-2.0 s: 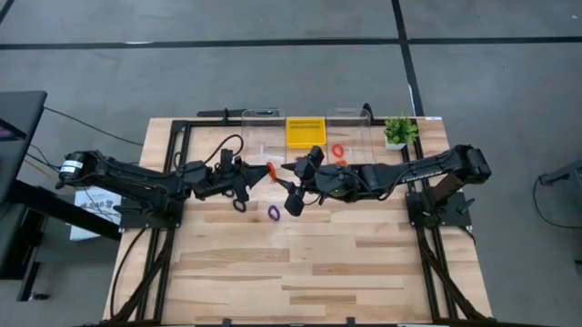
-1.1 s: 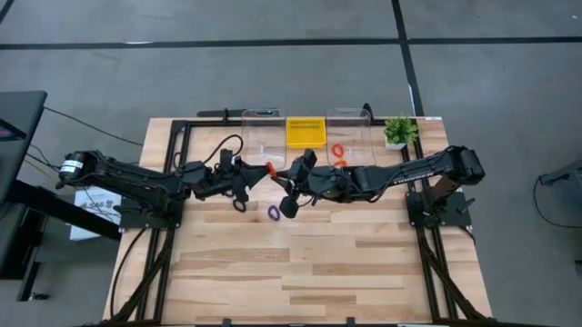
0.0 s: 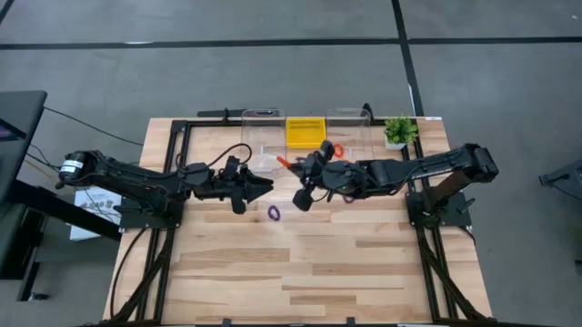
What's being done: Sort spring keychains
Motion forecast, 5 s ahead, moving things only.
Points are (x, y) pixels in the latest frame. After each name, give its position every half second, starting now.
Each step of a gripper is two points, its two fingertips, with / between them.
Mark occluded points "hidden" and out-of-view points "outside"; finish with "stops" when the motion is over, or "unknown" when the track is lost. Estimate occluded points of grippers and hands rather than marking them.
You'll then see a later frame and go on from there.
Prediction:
orange spring keychain: (284, 163) hidden hidden hidden hidden hidden hidden hidden hidden hidden (351, 153)
robot's left gripper: (273, 182)/(273, 187) (274, 183)/(273, 187) (274, 184)/(273, 188) (274, 186)/(273, 190) (274, 186)/(273, 190) (274, 186)/(273, 190) (274, 186)/(273, 190) (274, 186)/(273, 190) (274, 186)/(273, 190) (274, 187)/(274, 192) (266, 198)/(267, 203)
robot's right gripper: (288, 166)/(289, 165) (336, 142)/(337, 141) (347, 148)/(348, 148) (349, 141)/(350, 141) (349, 146)/(349, 145) (347, 144)/(349, 144) (345, 145)/(347, 144) (343, 146)/(347, 144) (343, 145)/(347, 143) (351, 134)/(355, 132) (348, 149)/(351, 146)

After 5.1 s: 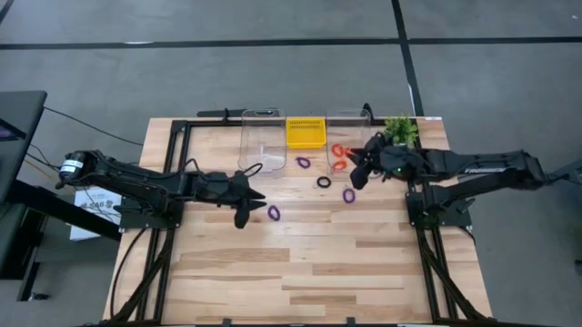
purple spring keychain: (274, 213) (274, 213) (274, 213) (275, 213) (277, 213) (277, 213) (277, 213) (277, 214) (276, 214) (275, 214) (272, 200)
robot's left gripper: (265, 198)/(266, 204) (266, 213)/(266, 219) (266, 215)/(266, 221) (269, 215)/(268, 222) (272, 218)/(271, 224) (274, 218)/(273, 224) (275, 214)/(274, 221) (276, 217)/(275, 224) (277, 221)/(277, 225) (274, 220)/(274, 221) (274, 206)/(274, 207)
robot's right gripper: (347, 154)/(350, 150) (347, 167)/(350, 164) (347, 169)/(350, 165) (347, 169)/(350, 165) (347, 169)/(349, 165) (347, 169)/(349, 165) (346, 169)/(349, 165) (346, 169)/(349, 165) (346, 169)/(349, 165) (346, 173)/(349, 170) (345, 177)/(348, 173)

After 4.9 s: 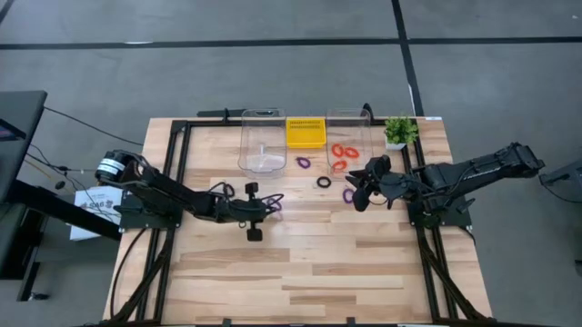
purple spring keychain: (274, 205) (267, 178) (258, 144) (260, 145) (264, 157) stops
purple spring keychain: (348, 195) (348, 195) (348, 195) hidden (348, 195) (347, 199) (343, 205) stops
robot's left gripper: (275, 209)/(275, 210) (269, 182)/(270, 183) (259, 144)/(260, 146) (261, 141)/(263, 142) (262, 142)/(265, 145) (266, 156)/(267, 160) (268, 168)/(269, 172) (271, 178)/(273, 183) (278, 197)/(279, 202) stops
robot's right gripper: (345, 177)/(348, 173) (345, 177)/(348, 173) (340, 183)/(343, 180) (338, 189)/(341, 185) (350, 192)/(354, 189) (352, 200)/(356, 197) (343, 215)/(347, 212) (341, 244)/(343, 239) (345, 228)/(347, 223) (342, 222)/(344, 215) (341, 218)/(343, 209)

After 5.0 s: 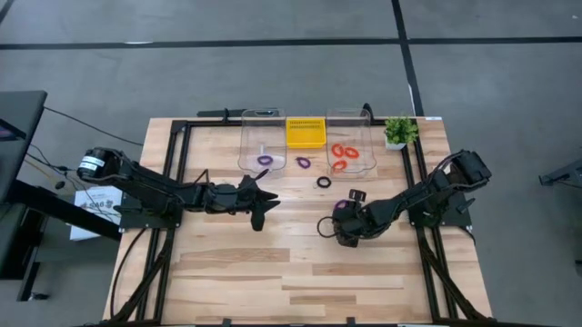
purple spring keychain: (342, 206) hidden hidden hidden hidden (306, 223) (305, 222) (300, 226) (282, 241) (280, 239) (278, 237)
robot's left gripper: (278, 197)/(280, 202) (278, 197)/(280, 202) (278, 198)/(280, 203) (278, 201)/(280, 206) (278, 203)/(279, 208) (283, 210)/(283, 216) (283, 212)/(279, 221) (287, 203)/(282, 214) (284, 217)/(278, 227) (282, 222)/(276, 232) (282, 223)/(276, 233)
robot's right gripper: (341, 218)/(343, 209) (337, 217)/(338, 209) (339, 226)/(340, 219) (343, 226)/(343, 225) (327, 227)/(327, 227) (305, 227)/(305, 227) (304, 227)/(304, 227) (300, 231)/(300, 231) (280, 242)/(280, 242) (278, 235)/(278, 235) (278, 236)/(278, 236)

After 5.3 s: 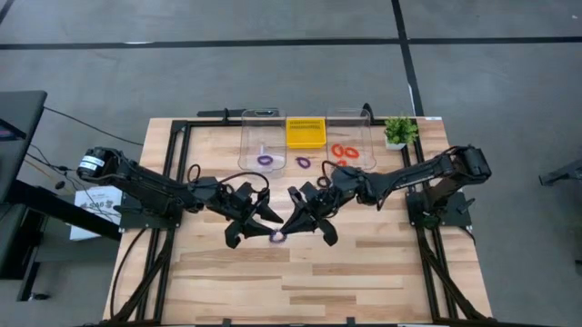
purple spring keychain: (277, 236) (279, 227) (280, 223) (279, 222) (276, 219) (276, 218) (277, 210) (278, 181) (270, 144) (261, 130) (265, 147)
robot's left gripper: (282, 223)/(275, 233) (283, 222)/(276, 232) (282, 221)/(276, 231) (284, 221)/(277, 231) (284, 220)/(279, 229) (283, 221)/(283, 223) (285, 214)/(284, 216) (285, 184)/(284, 186) (277, 150)/(276, 151) (261, 123)/(262, 124) (262, 127)/(264, 131)
robot's right gripper: (282, 233)/(282, 233) (283, 223)/(283, 223) (281, 220)/(281, 220) (279, 215)/(279, 215) (280, 217)/(279, 216) (280, 218)/(280, 217) (281, 221)/(279, 214) (281, 199)/(277, 185) (283, 155)/(284, 145) (288, 146)/(294, 136) (298, 153)/(304, 142)

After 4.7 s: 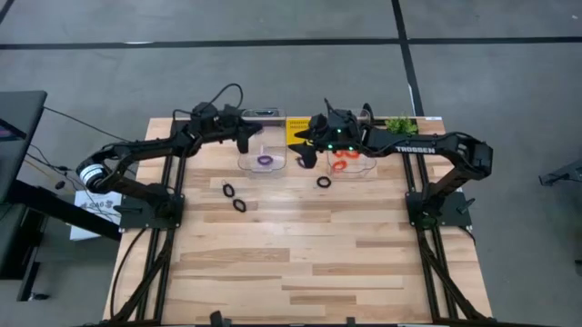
purple spring keychain: (258, 130) (268, 156) stops
robot's left gripper: (261, 126)/(262, 127) (260, 126)/(262, 130) (264, 132)/(266, 136) (271, 141)/(273, 146) stops
robot's right gripper: (288, 146)/(294, 136) (301, 153)/(308, 141) (303, 169)/(308, 157) (303, 175)/(305, 162) (303, 179)/(303, 167) (302, 180)/(303, 168) (304, 176)/(304, 164) (305, 174)/(305, 162) (302, 167)/(303, 161) (299, 161)/(299, 160) (301, 159)/(301, 159)

